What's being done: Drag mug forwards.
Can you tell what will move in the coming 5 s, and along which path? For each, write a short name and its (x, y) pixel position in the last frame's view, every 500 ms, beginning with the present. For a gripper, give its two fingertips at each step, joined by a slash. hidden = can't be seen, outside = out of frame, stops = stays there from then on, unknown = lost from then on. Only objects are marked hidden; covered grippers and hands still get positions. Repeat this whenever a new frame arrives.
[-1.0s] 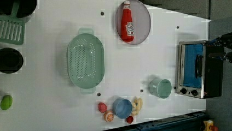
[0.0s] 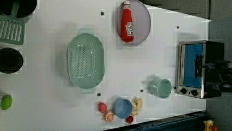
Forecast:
green mug: (161, 88) (161, 88) (161, 88) (160, 84) (160, 75) (160, 66) (162, 53) (164, 46) (164, 41) (164, 38) (164, 38)
black robot gripper: (202, 67)/(206, 84) (167, 72)/(169, 88) (159, 75)/(161, 85) (159, 71)/(160, 77) (159, 62)/(160, 67) (160, 54)/(161, 57) (161, 43)/(162, 45) (161, 35)/(163, 39) (162, 27)/(163, 34) (166, 23)/(166, 36) (172, 25)/(173, 41)

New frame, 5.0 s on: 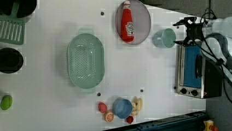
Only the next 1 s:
black robot gripper: (173, 25)/(173, 42) (177, 34)/(181, 51) (196, 54)/(201, 71)

